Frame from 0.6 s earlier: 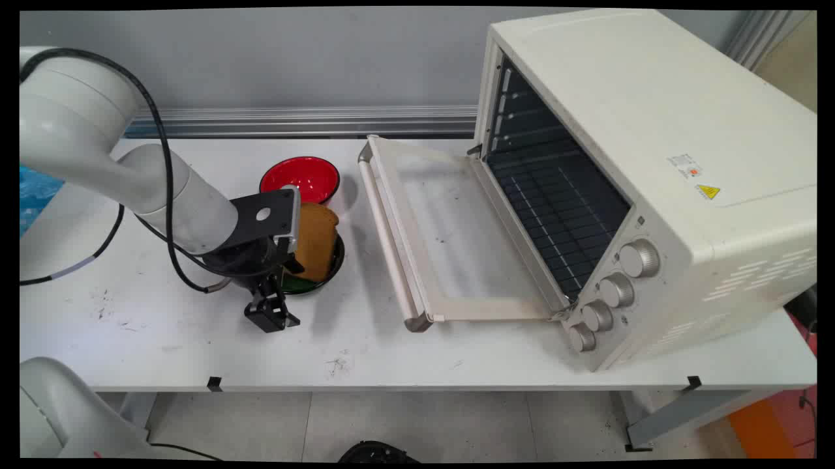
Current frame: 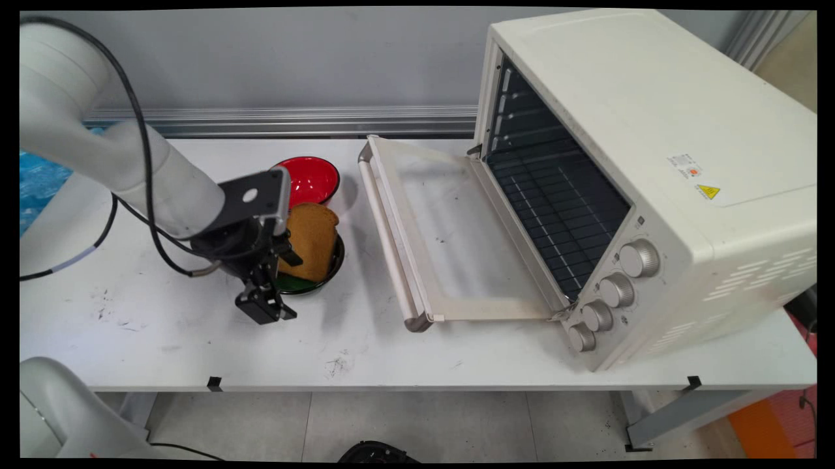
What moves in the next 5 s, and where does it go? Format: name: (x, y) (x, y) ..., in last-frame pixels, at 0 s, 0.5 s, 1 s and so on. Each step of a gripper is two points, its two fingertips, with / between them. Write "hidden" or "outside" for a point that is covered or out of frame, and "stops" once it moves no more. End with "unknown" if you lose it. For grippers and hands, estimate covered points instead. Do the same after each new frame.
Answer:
black robot gripper: (295, 315)/(300, 262) (285, 285)/(291, 234) (275, 256)/(283, 205) (286, 241)/(292, 194) (311, 237)/(312, 193) (335, 233)/(333, 192) (356, 243)/(352, 203) (375, 252)/(369, 218) (387, 248)/(384, 237) (393, 244)/(390, 239) (398, 242)/(397, 237)

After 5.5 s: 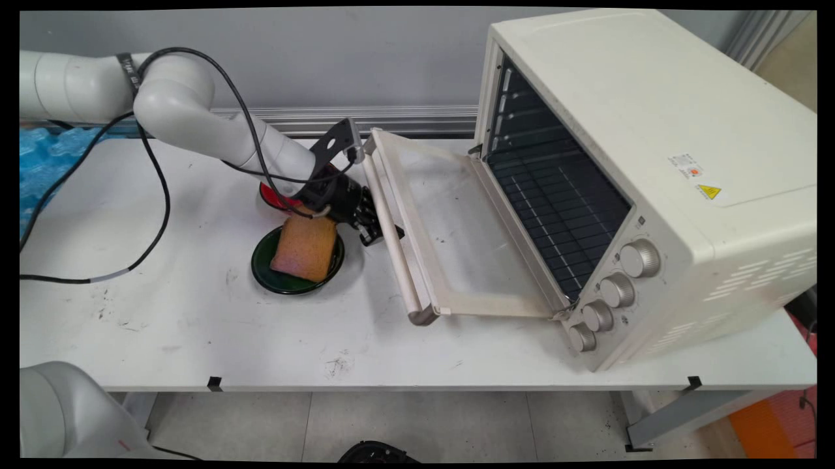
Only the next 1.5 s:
oven door with glass window: (457, 228) (466, 216) (487, 201) (537, 176)
black robot gripper: (402, 234)/(401, 231) (417, 215)/(415, 210) (444, 185)/(442, 180) (470, 154)/(469, 149)

